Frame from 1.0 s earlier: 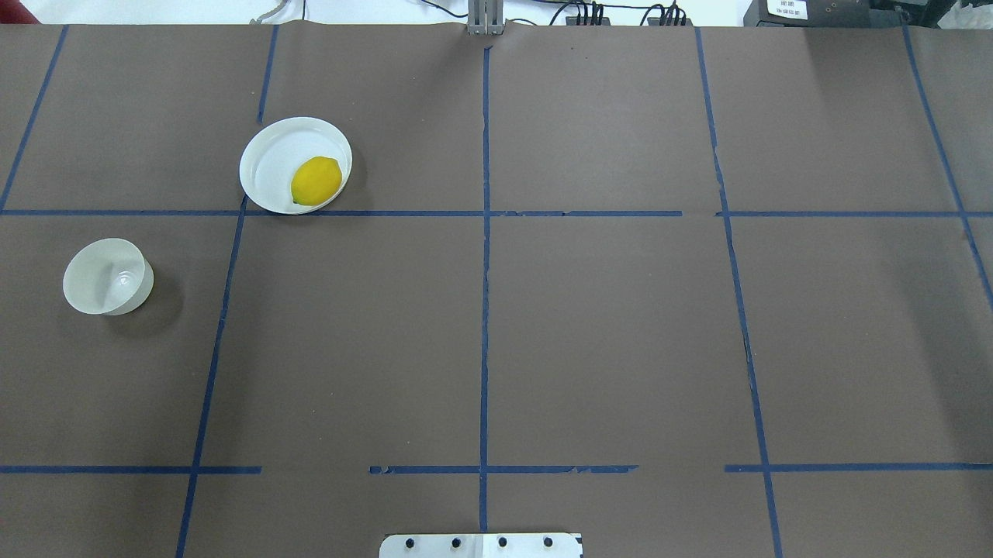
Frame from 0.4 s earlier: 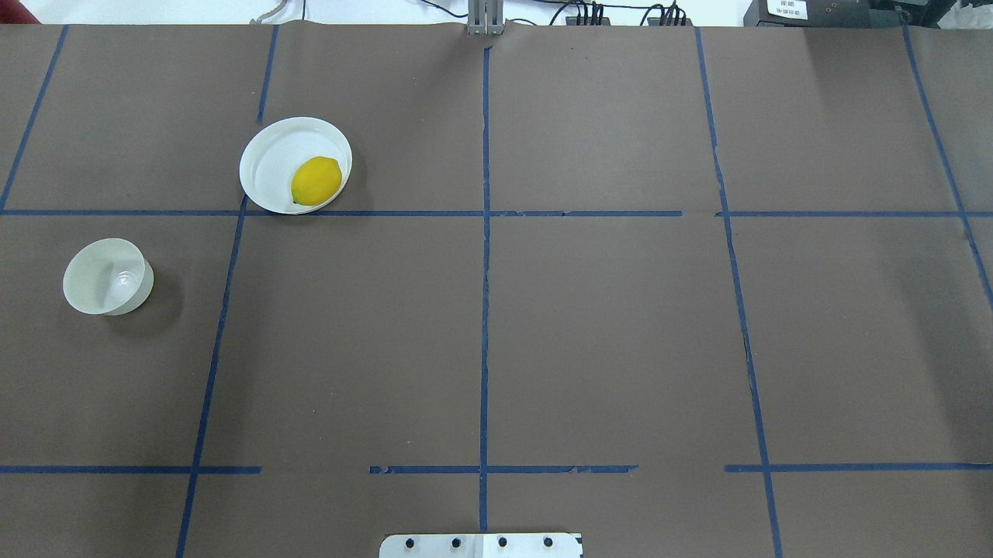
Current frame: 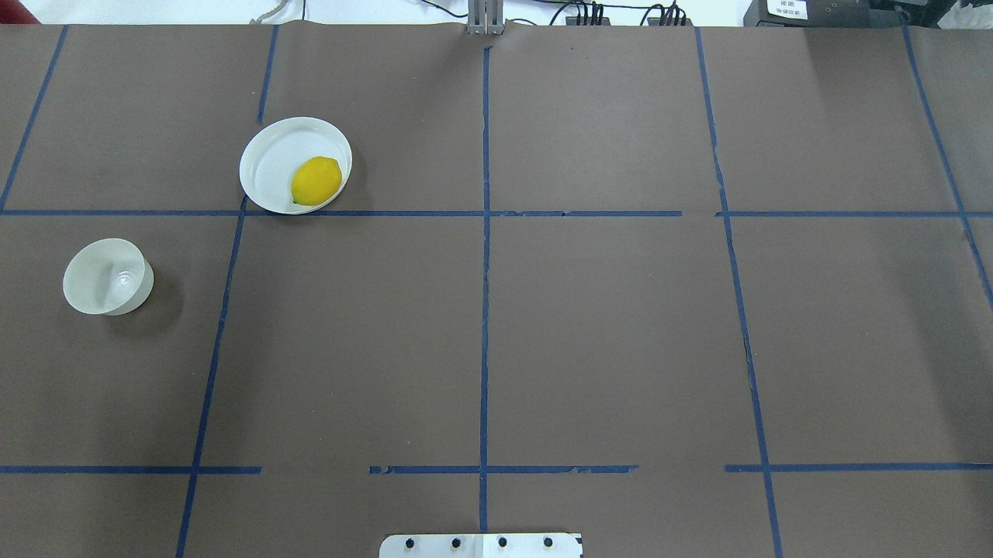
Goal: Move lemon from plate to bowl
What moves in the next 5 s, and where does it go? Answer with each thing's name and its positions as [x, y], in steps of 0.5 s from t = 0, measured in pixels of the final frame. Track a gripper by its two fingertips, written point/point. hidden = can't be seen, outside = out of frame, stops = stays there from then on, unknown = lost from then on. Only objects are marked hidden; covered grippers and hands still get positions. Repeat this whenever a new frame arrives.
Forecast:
yellow lemon: [316, 181] [316, 181] [316, 181] [316, 181] [316, 181] [316, 181] [314, 182] [307, 178] [256, 143] [174, 132] [119, 173]
black robot gripper: outside outside [161, 142]/[129, 128] [263, 157]/[229, 144] [316, 171]/[281, 159] [335, 178]/[298, 167] [337, 186]/[298, 171] [331, 185]/[293, 167] [284, 148]/[235, 133] [205, 131]/[148, 121] [152, 171]/[91, 164]

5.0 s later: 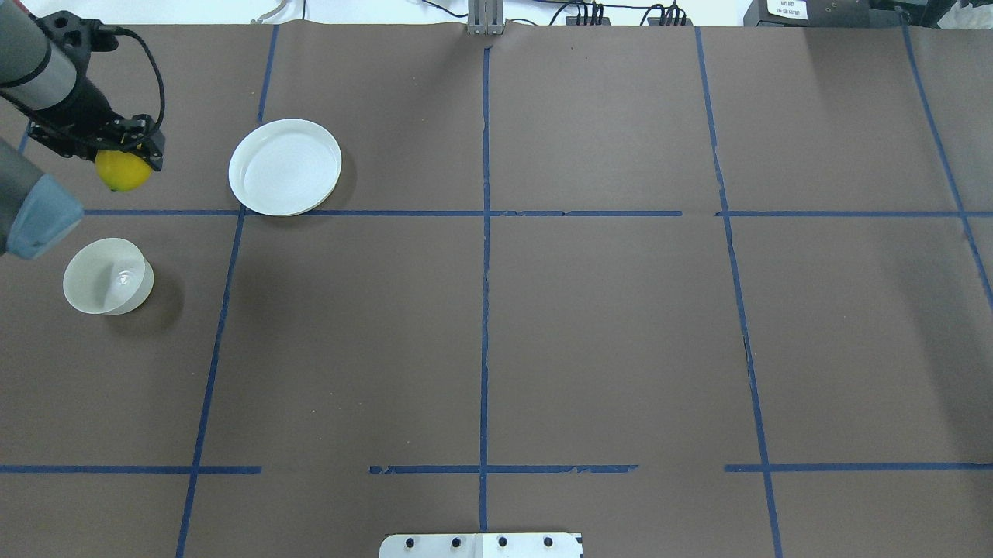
yellow lemon: [124, 166] [73, 242] [86, 267] [90, 276] [109, 280] stops
black robot gripper: [157, 164]/[96, 157] [107, 236]/[44, 235] [119, 260]/[55, 262] [124, 268]/[60, 271] [130, 267]/[63, 275] [93, 252]/[43, 258] [12, 223]/[0, 228] outside outside outside outside

